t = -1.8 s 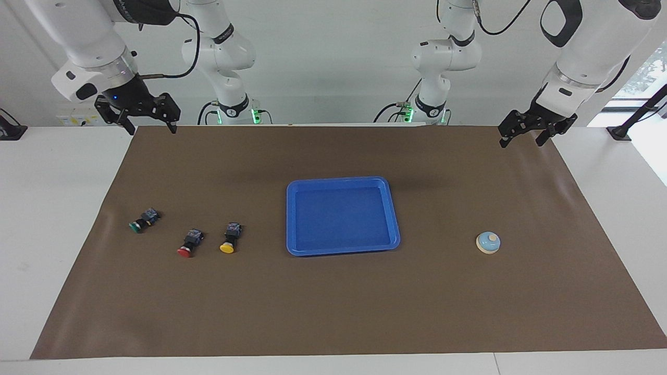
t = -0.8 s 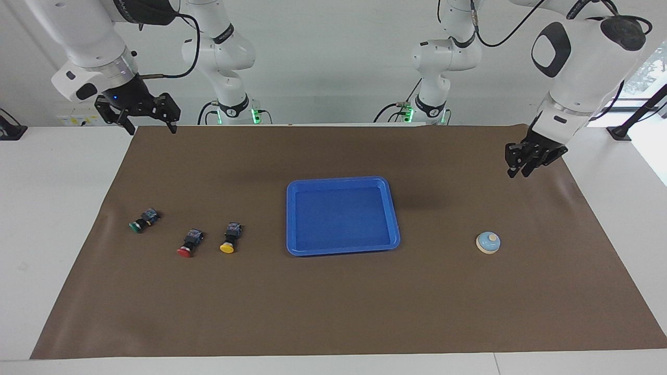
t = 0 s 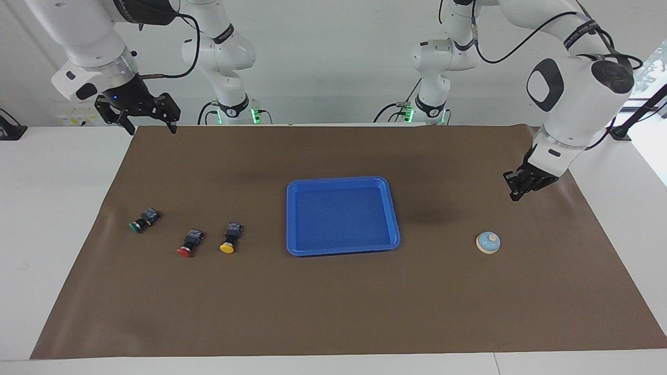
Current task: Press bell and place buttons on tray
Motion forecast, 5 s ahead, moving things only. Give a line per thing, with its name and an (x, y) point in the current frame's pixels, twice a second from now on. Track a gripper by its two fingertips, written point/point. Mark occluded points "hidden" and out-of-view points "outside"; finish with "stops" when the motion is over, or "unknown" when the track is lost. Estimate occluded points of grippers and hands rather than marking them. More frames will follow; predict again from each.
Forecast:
robot's left gripper: (518, 197)/(518, 197) (511, 232)/(511, 232) (499, 234)/(499, 234) (497, 238)/(498, 238) (498, 240)/(498, 240) (518, 204)/(529, 203) (517, 148)/(549, 145) (512, 143)/(545, 140) (505, 140)/(537, 137) stops
robot's right gripper: (134, 131)/(172, 130) (134, 131)/(172, 130) (134, 131)/(172, 130) (134, 131)/(172, 130) (134, 131)/(172, 130) (134, 131)/(172, 130) (134, 131)/(172, 130) (134, 131)/(172, 130) (137, 125)/(174, 123) (141, 127)/(178, 125) (177, 152)/(211, 152)

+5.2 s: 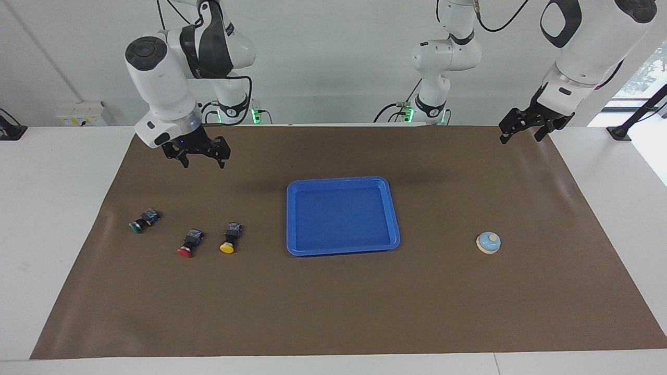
yellow push button: (230, 237) (230, 237) (230, 237) (230, 237) (231, 237) (238, 236) (275, 219) (311, 211) stops
robot's right gripper: (188, 166)/(221, 166) (202, 208)/(233, 209) (208, 228)/(238, 229) (215, 234)/(244, 235) (222, 236)/(242, 236) (230, 236)/(243, 236) (267, 216)/(281, 216) (308, 207)/(321, 207) (306, 213)/(319, 214) (300, 211)/(324, 212) (260, 197)/(289, 203)

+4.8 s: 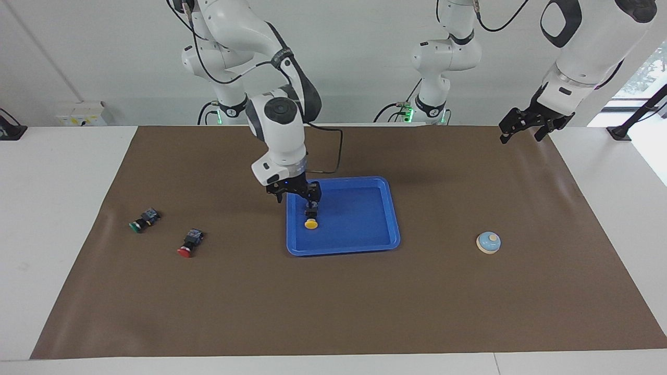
red push button: (191, 243) (191, 243) (191, 243) (191, 243) (191, 243) (193, 243) (215, 236) (263, 224) (316, 217) (341, 216) (340, 216)
robot's right gripper: (281, 201)/(309, 206) (205, 199)/(236, 205) (165, 206)/(194, 213) (172, 230)/(199, 237) (179, 240)/(204, 247) (189, 243)/(200, 247) (204, 236)/(217, 240) (279, 212)/(293, 214) (342, 201)/(355, 202) (335, 216)/(347, 218) (333, 215)/(349, 218)

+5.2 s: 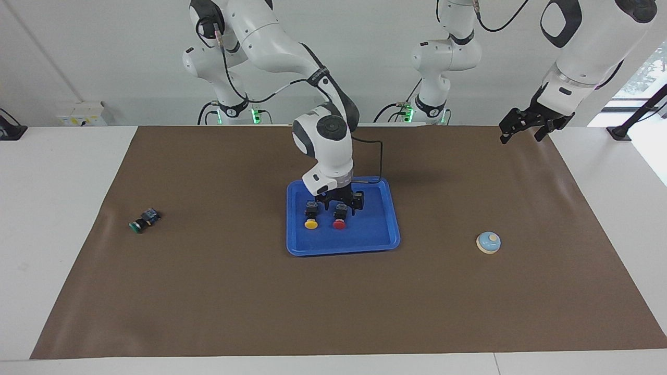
green push button: (145, 220) (145, 220) (145, 220) (145, 220) (145, 220) (145, 220) (146, 220) (149, 223) (192, 215) (278, 196) (330, 187)
robot's right gripper: (329, 209)/(353, 214) (282, 197)/(311, 205) (192, 201)/(222, 211) (137, 208)/(163, 219) (125, 210)/(147, 222) (135, 213)/(156, 225) (143, 217)/(156, 225) (148, 220)/(158, 225) (187, 212)/(200, 216) (274, 192)/(288, 194) (325, 182)/(339, 183)

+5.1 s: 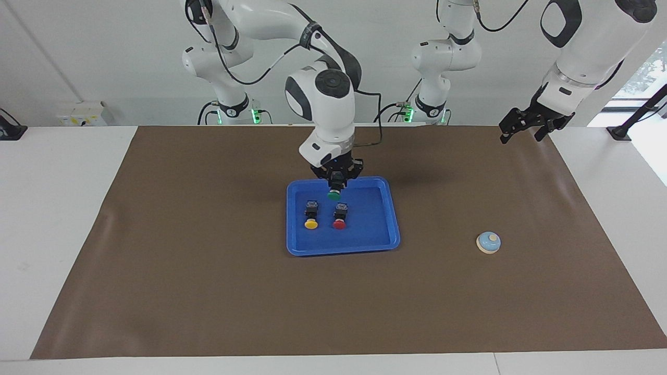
green push button: (336, 186) (362, 204) stops
robot's left gripper: (507, 139)/(539, 136) (507, 139)/(539, 136) (507, 139)/(539, 136) (507, 139)/(539, 136) (507, 139)/(539, 136) (506, 141)/(537, 138) (508, 173)/(515, 173) (503, 220)/(504, 220) (502, 235)/(503, 235) stops
robot's right gripper: (332, 185)/(345, 185) (357, 204)/(370, 203) (359, 205)/(371, 204) (350, 194)/(377, 195) (306, 188)/(337, 194) (227, 185)/(263, 189) (155, 169)/(194, 169) (137, 138)/(176, 139) stops

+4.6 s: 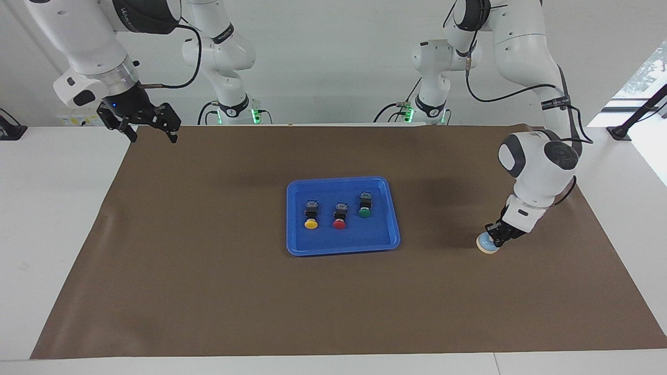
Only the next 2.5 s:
robot's left gripper: (501, 244)/(501, 244) (506, 237)/(506, 237) (536, 195)/(537, 195) (520, 141)/(548, 139) (511, 141)/(543, 138) (510, 141)/(542, 138)

